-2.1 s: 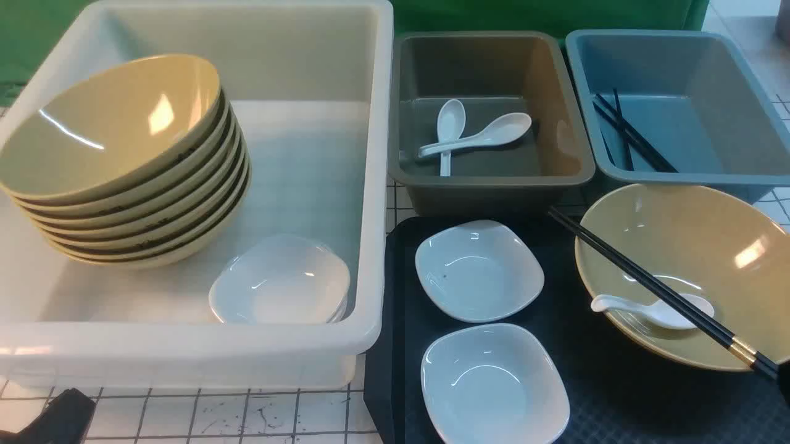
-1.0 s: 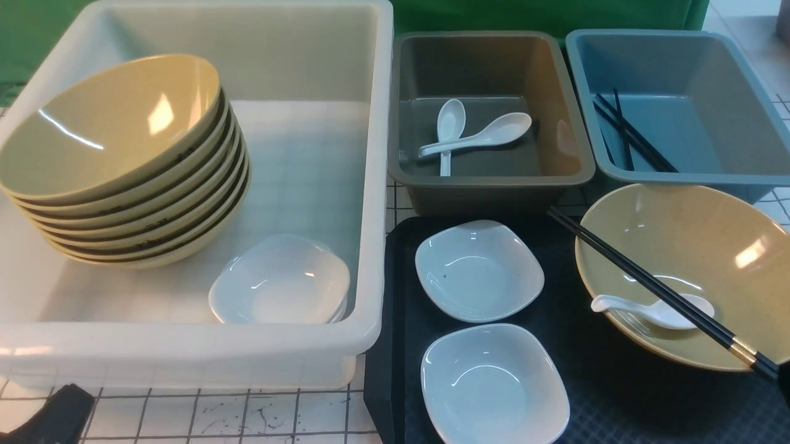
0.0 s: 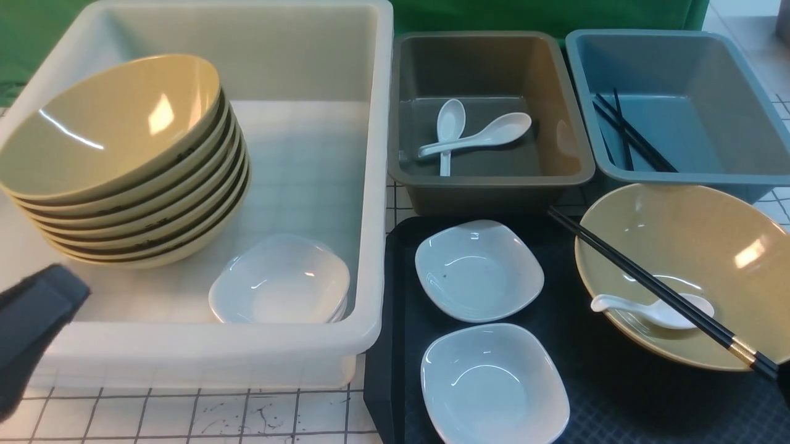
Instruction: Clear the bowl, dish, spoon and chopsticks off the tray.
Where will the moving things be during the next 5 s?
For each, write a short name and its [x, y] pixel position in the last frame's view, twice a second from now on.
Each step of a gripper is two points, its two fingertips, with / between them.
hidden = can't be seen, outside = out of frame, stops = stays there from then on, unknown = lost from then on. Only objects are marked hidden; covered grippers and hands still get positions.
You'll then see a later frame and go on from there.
black chopstick with gold band: [667, 290] [667, 290] [667, 290] [667, 290] [671, 287] [677, 281] [685, 199] [710, 123] [654, 59] [637, 131] [636, 133]
black chopstick with gold band: [663, 295] [663, 295] [663, 295] [663, 295] [667, 292] [633, 264] [632, 254] stops
robot's left gripper: [67, 284]/[67, 284] [233, 320]/[233, 320] [311, 281]/[311, 281] [328, 285]/[328, 285] [336, 287]/[337, 288] [337, 287]/[337, 287] [328, 231]/[328, 231] [326, 217]/[326, 217] [304, 79]/[304, 79] [299, 86]/[299, 86] [324, 157]/[325, 157]
robot's right gripper: outside outside [728, 332]/[740, 323] [720, 282]/[737, 266] [679, 292]/[715, 260] [693, 298]/[697, 292] [729, 222]/[731, 219] [718, 129]/[722, 128] [652, 76]/[656, 76] [633, 93]/[671, 89] [678, 197]/[703, 183]

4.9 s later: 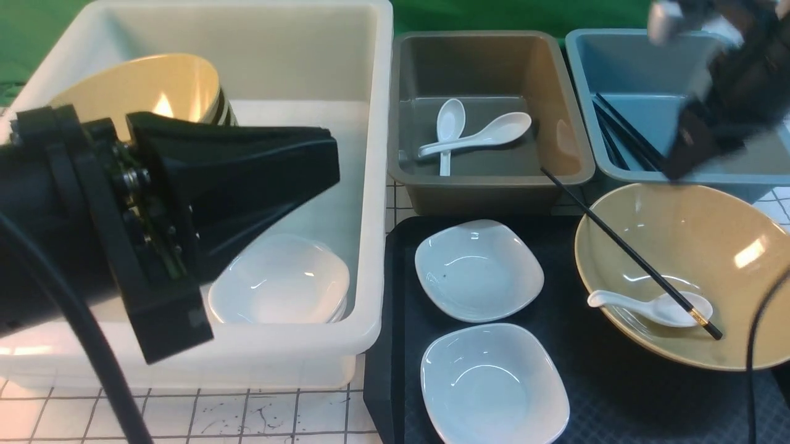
black chopstick with gold band: [632, 254] [637, 252] [647, 252] [681, 179] [677, 58] [638, 115] [630, 136] stops
white soup spoon: [653, 308] [650, 307] [657, 315] [662, 320] [662, 319] [662, 319] [662, 319] [662, 319] [650, 309] [636, 295] [637, 243]
robot's left gripper: [324, 156]/[324, 156] [325, 158]/[325, 158] [325, 158]/[325, 158] [325, 157]/[325, 157] [335, 102]/[335, 102] [341, 124]/[341, 124] [358, 251]/[359, 251] [360, 272]/[360, 272] [357, 265]/[358, 265] [353, 246]/[353, 246] [351, 241]/[352, 242]
robot's right gripper: [668, 146]/[693, 134] [658, 259]/[690, 238] [654, 265]/[666, 256] [703, 219]/[705, 217] [677, 45]/[680, 45] [630, 92]/[658, 93] [647, 58]/[670, 48] [682, 278]/[693, 244] [643, 291]/[645, 242] [629, 286]/[626, 241] [626, 281]/[622, 258]

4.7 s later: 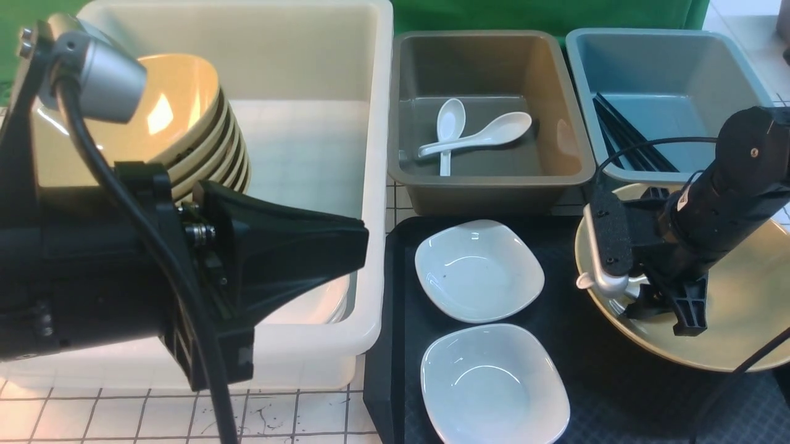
white soup spoon: [633, 292] [640, 201] [582, 133] [484, 116] [480, 152] stops
large tan bowl: [696, 276] [696, 276] [696, 276] [696, 276] [696, 276] [696, 276] [688, 271] [568, 199] [448, 127] [277, 51] [126, 44]
robot's left gripper: [352, 244]/[352, 244] [351, 241]/[352, 242] [297, 112]/[297, 112] [267, 67]/[267, 67] [290, 98]/[290, 98] [361, 266]/[361, 266] [361, 271]/[362, 272] [353, 264]/[353, 265] [314, 242]/[314, 242] [38, 230]/[38, 230] outside
robot's right gripper: [626, 287]/[622, 250] [636, 263]/[636, 239] [513, 54]/[526, 33] [464, 97]/[479, 75] [505, 108]/[527, 82] [632, 96]/[635, 94] [647, 305]/[684, 277] [581, 328]/[606, 300] [597, 285]/[601, 280] [278, 62]/[278, 52] [89, 94]/[88, 87]

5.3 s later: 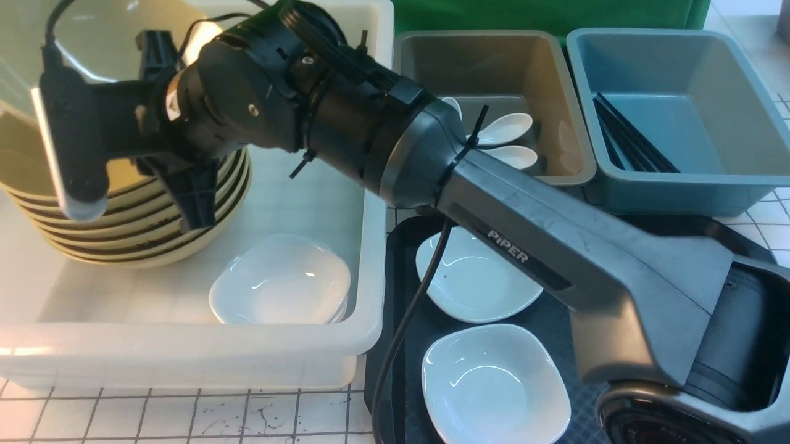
large tan bowl: [101, 52] [99, 67] [103, 101] [105, 117] stops
small white dish: [495, 387] [495, 387] [495, 387] [495, 387] [495, 387] [495, 387] [495, 388] [495, 389] [476, 373] [322, 250] [274, 225]
robot's left gripper: outside outside outside [87, 270]/[87, 270] [294, 289]/[294, 289] [516, 403]/[516, 404] [552, 419]/[579, 443] [536, 405]/outside [604, 426]/[606, 428] [490, 231]/[493, 233] [283, 221]/[285, 223]
robot's right gripper: [125, 114]/[124, 108] [120, 109]/[118, 83] [136, 77]/[139, 23] outside outside outside outside outside outside outside outside

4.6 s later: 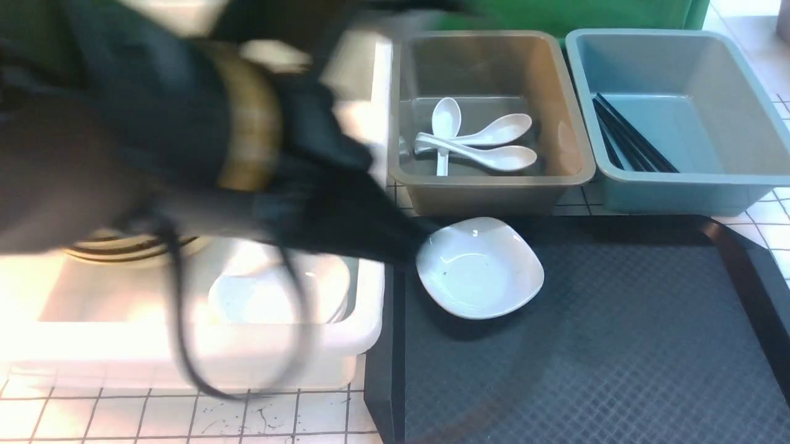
small white dish: [281, 217] [272, 229] [274, 247] [278, 261] [278, 269] [278, 276] stops
small white dish: [479, 268] [479, 268] [479, 268] [479, 268] [479, 268] [479, 268] [490, 268] [502, 268] [462, 251] [344, 208] [268, 211]
robot's left gripper: [360, 182]/[362, 184] [288, 215]/[290, 216] [315, 256]/[316, 257] [322, 255]/[340, 267] [299, 196]/[346, 208] [513, 252]/[523, 257] [506, 277]/[538, 310] [515, 285]/[524, 297] [601, 213]/[603, 214] [410, 121]/[412, 122] [317, 238]/[319, 239]

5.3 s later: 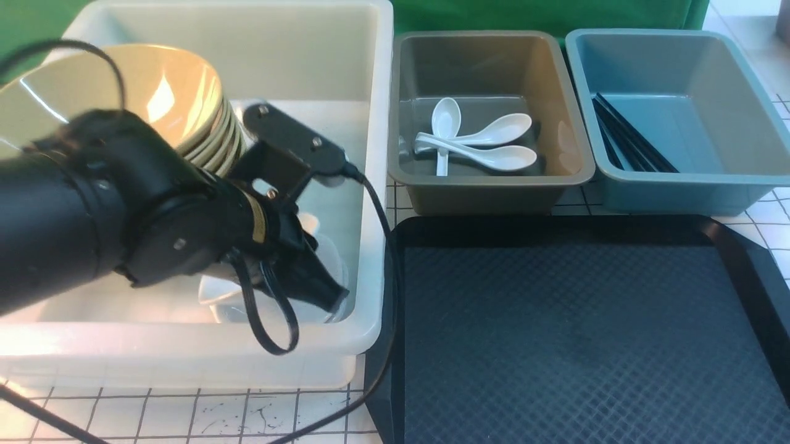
small white dish: [259, 253] [263, 260] [269, 266] [274, 272] stops
robot's left gripper: [301, 257]/[303, 258] [307, 268]/[310, 271] [292, 254]/[321, 279] [290, 197]/[341, 227] [240, 202]/[240, 202] [214, 331]/[214, 331] [229, 379]/[229, 379] [229, 395]/[229, 395] stops

